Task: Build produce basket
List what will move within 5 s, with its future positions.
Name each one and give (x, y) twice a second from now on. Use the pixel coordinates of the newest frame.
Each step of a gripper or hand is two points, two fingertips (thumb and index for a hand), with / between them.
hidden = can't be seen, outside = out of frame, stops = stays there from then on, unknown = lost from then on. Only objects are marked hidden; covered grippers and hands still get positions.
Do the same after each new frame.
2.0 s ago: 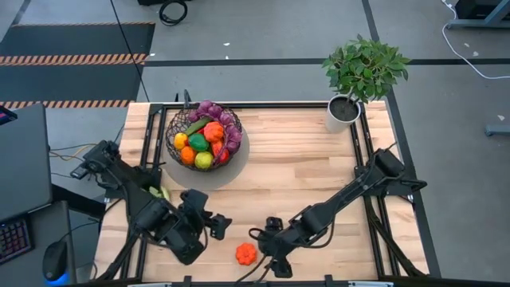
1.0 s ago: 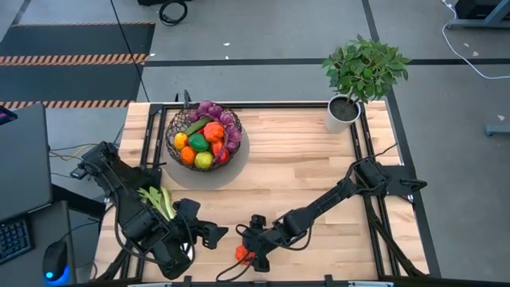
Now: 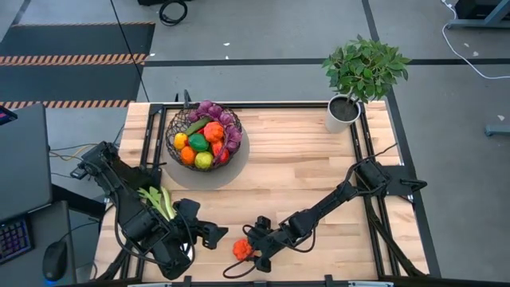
small orange pumpkin: (243, 250) (240, 248) (236, 233) (232, 188) (227, 158) (225, 145) (225, 143) (224, 144) (224, 146) stops
human hand: outside outside outside outside (401, 99)/(402, 109) (359, 80)/(363, 91) (287, 51)/(294, 63) (203, 29)/(210, 38) outside outside outside
robot's left gripper: (211, 223)/(228, 229) (211, 224)/(228, 229) (212, 225)/(229, 229) (224, 216)/(239, 220) (227, 177)/(244, 180) (222, 149)/(240, 150) (222, 142)/(238, 149) (214, 140)/(228, 150) (211, 149)/(226, 157) (189, 169)/(210, 170) (180, 208)/(205, 207)
robot's right gripper: (246, 260)/(248, 239) (247, 256)/(248, 241) (239, 246)/(242, 233) (237, 193)/(242, 181) (232, 156)/(237, 146) (229, 152)/(233, 141) (225, 153)/(234, 142) (226, 152)/(237, 141) (223, 145)/(233, 133) (237, 163)/(243, 149) (251, 166)/(256, 156)

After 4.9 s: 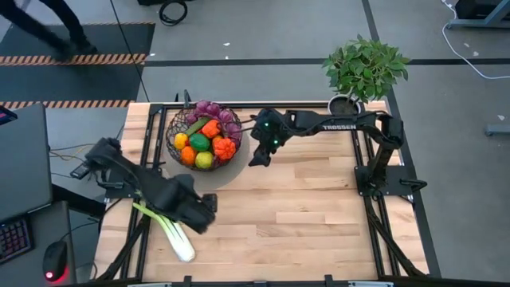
robot's left gripper: (181, 205)/(205, 203) (166, 215)/(189, 214) (155, 219)/(175, 221) (147, 217)/(167, 219) (139, 210)/(158, 215) (164, 217)/(181, 222) (171, 222)/(178, 238) (172, 210)/(161, 227) (177, 222)/(163, 238) (181, 224)/(168, 239) (182, 224)/(170, 236)
robot's right gripper: (249, 165)/(254, 154) (259, 169)/(264, 159) (257, 169)/(265, 159) (256, 185)/(267, 177) (255, 194)/(268, 186) (260, 206)/(270, 195) (267, 173)/(277, 161) (267, 164)/(280, 160) (266, 172)/(279, 168) stops

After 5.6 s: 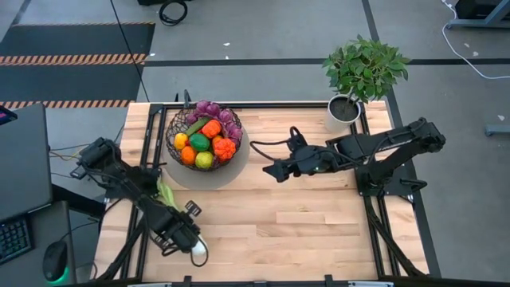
green and white celery stalk: (178, 218) (197, 195) (196, 155) (195, 133) (191, 130) (187, 138) (183, 147) stops
robot's left gripper: (186, 225)/(183, 228) (208, 204)/(203, 210) (204, 166)/(200, 171) (201, 138)/(196, 143) (205, 128)/(200, 136) (204, 130)/(193, 145) (201, 139)/(192, 152) (195, 141)/(192, 151) (221, 145)/(223, 150) (198, 122)/(198, 123) (191, 127)/(191, 128)
robot's right gripper: (264, 169)/(278, 165) (261, 166)/(273, 161) (274, 150)/(283, 146) (274, 148)/(284, 144) (274, 144)/(283, 141) (274, 145)/(283, 141) (274, 144)/(283, 140) (275, 145)/(284, 140) (282, 155)/(294, 149) (281, 135)/(289, 130) (281, 138)/(288, 134)

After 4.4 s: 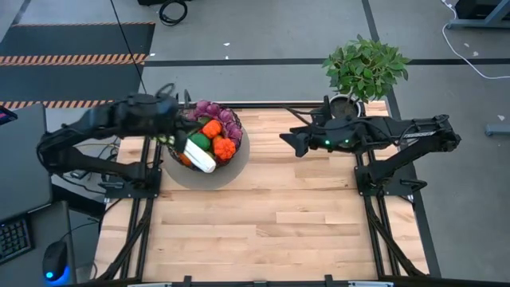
robot's left gripper: (204, 126)/(204, 126) (190, 125)/(190, 125) (169, 134)/(169, 134) (173, 139)/(173, 139) (186, 145)/(186, 145) (192, 149)/(192, 149) (196, 152)/(196, 153) stops
robot's right gripper: (280, 137)/(289, 131) (281, 136)/(288, 133) (281, 152)/(288, 148) (278, 143)/(282, 140) (300, 132)/(303, 130) (307, 148)/(307, 148) (313, 163)/(313, 163) stops

